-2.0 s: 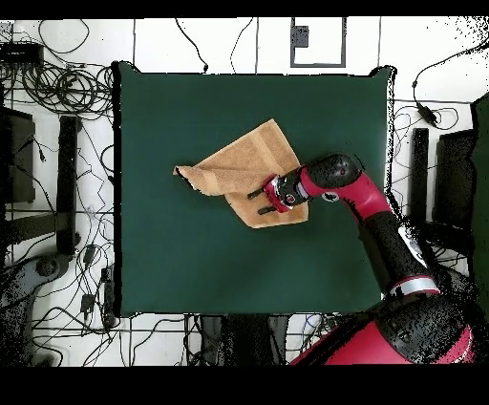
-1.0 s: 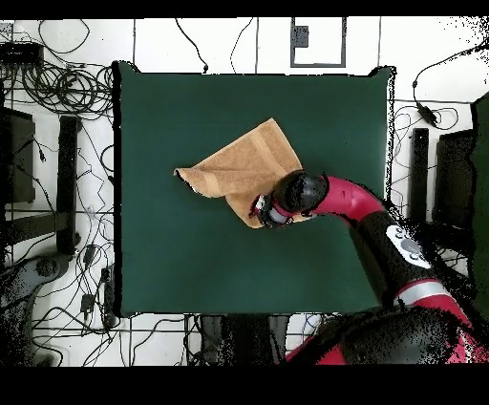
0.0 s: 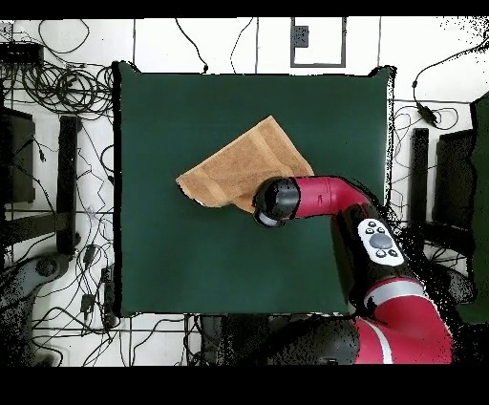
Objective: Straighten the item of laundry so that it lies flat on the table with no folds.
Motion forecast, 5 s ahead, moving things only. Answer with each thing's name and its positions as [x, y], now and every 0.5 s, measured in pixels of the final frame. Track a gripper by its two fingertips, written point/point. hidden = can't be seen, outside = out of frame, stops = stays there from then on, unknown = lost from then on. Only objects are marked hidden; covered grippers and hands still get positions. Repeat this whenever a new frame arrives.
tan towel: [254, 172] [259, 171] [263, 172] [264, 173] [264, 173] [267, 171] [270, 170] [275, 171] [278, 172] stops
gripper: [273, 207]/[273, 207] [283, 205]/[283, 205] [295, 207]/[295, 207] [300, 208]/[300, 208] [300, 208]/[300, 208] [308, 203]/[308, 203] [313, 199]/[313, 199] [321, 203]/[321, 203] [323, 202]/[323, 202] [323, 201]/[323, 201] [323, 198]/[323, 198]

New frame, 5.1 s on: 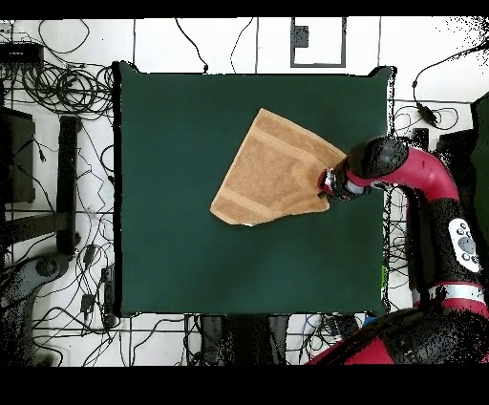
tan towel: [278, 168] [283, 151] [284, 133] [287, 123] [302, 115] [307, 112] [307, 112] [304, 113] stops
gripper: [324, 195]/[324, 195] [343, 154]/[343, 154] [309, 95]/[309, 95] [325, 93]/[325, 93] [352, 100]/[352, 100] [355, 97]/[358, 100] [352, 94]/[361, 105] [343, 104]/[352, 114] [329, 119]/[338, 130] [328, 121]/[337, 132] [328, 123]/[336, 134]

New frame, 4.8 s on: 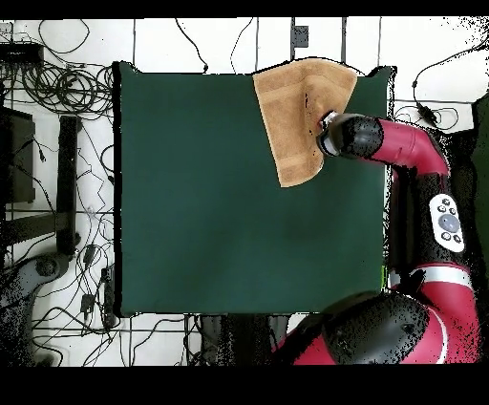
tan towel: [301, 113] [300, 113] [300, 113] [298, 112] [294, 111] [292, 110] stops
gripper: [329, 121]/[337, 133] [325, 126]/[332, 138] [319, 128]/[325, 141] [309, 129]/[314, 142] [293, 129]/[298, 142] [286, 130]/[292, 143] [280, 129]/[285, 142] [277, 130]/[282, 143] stops

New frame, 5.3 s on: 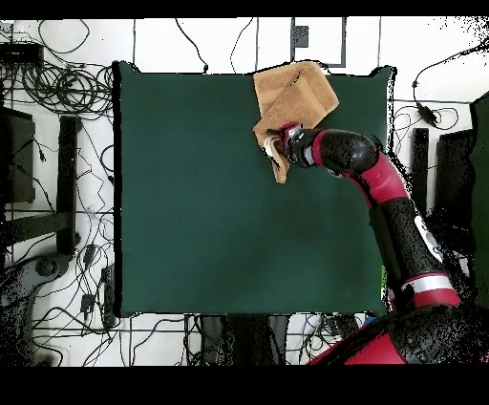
tan towel: [290, 111] [283, 128] [277, 139] [278, 141] [291, 132] [309, 121] [319, 118] [320, 118] [322, 122] [324, 127] [325, 132]
gripper: [270, 133]/[273, 146] [248, 156]/[253, 170] [240, 171]/[240, 171] [242, 176]/[242, 176] [288, 165]/[288, 165] [332, 142]/[332, 142] [362, 137]/[362, 137] [359, 141]/[359, 141] [364, 146]/[364, 146] [361, 159]/[361, 159] [363, 170]/[363, 170]

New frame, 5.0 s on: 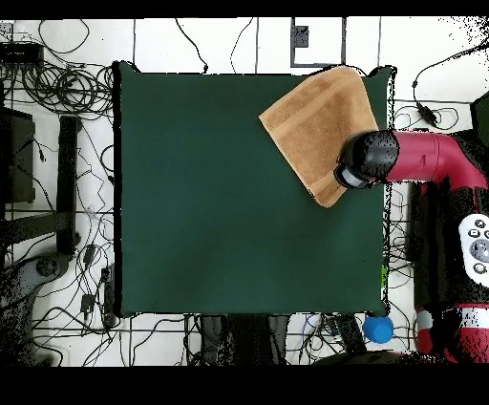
tan towel: [325, 132] [326, 138] [327, 145] [327, 150] [325, 154] [322, 156] [322, 157] [322, 157] stops
gripper: [363, 170]/[363, 170] [362, 179]/[362, 179] [365, 187]/[365, 187] [362, 196]/[362, 196] [344, 204]/[344, 204] [340, 205]/[340, 205] [334, 206]/[334, 206] [340, 200]/[341, 201] [334, 196]/[344, 208] [333, 197]/[343, 209] [336, 204]/[346, 216]

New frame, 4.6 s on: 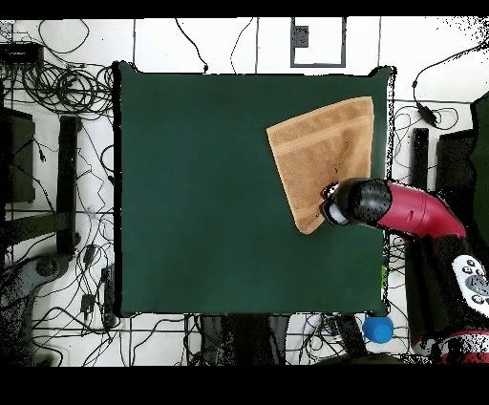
gripper: [333, 197]/[343, 209] [337, 205]/[347, 217] [339, 201]/[350, 213] [351, 184]/[362, 196] [360, 157]/[371, 168] [354, 149]/[365, 159] [356, 147]/[365, 158] [355, 147]/[366, 156] [355, 147]/[366, 156] [357, 146]/[369, 153] [363, 145]/[377, 152]

